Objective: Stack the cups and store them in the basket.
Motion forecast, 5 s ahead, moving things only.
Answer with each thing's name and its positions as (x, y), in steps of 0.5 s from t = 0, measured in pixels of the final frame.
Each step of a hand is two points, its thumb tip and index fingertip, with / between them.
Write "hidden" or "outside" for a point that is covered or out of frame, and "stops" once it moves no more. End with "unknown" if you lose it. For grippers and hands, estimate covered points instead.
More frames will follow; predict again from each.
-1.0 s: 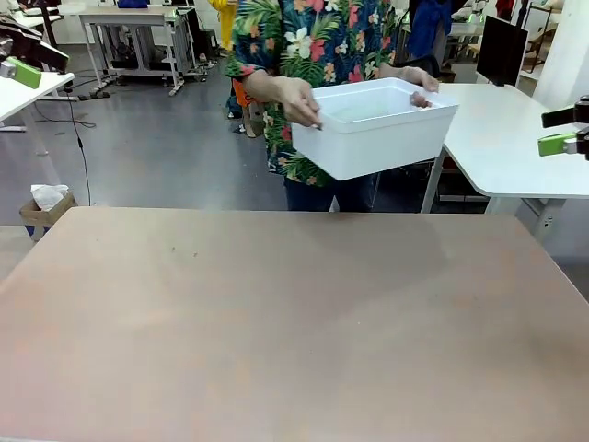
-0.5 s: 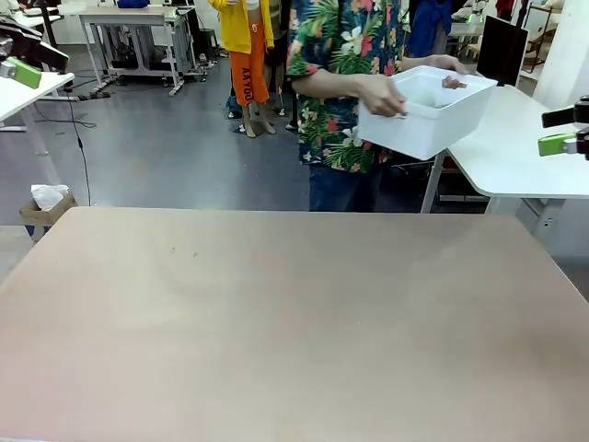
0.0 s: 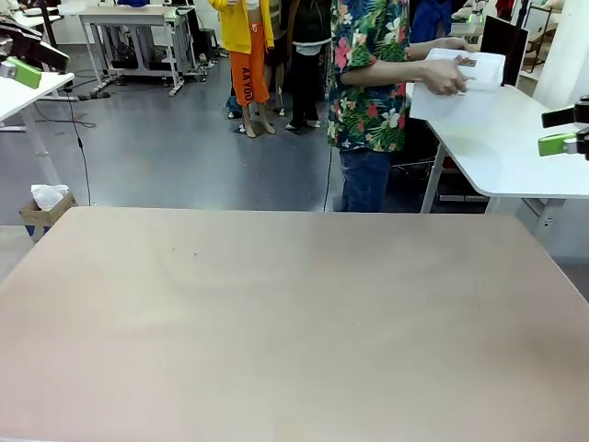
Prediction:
white plastic basket: (457, 86) (471, 81) (488, 83) (505, 93) (511, 110) stops
hand on the left: (465, 78)/(465, 90) (492, 69)/(490, 80) (518, 70)/(514, 81) (537, 84)/(533, 94) (544, 102)/(539, 112) (543, 107)/(538, 122) (483, 122)/(478, 133) (425, 149)/(419, 156) (397, 169)/(391, 176) stops
hand on the right: (472, 50)/(475, 63) (471, 48)/(476, 57) (479, 50)/(482, 58) (493, 61)/(492, 69) (498, 77)/(495, 86) (498, 78)/(493, 86) outside outside outside outside outside

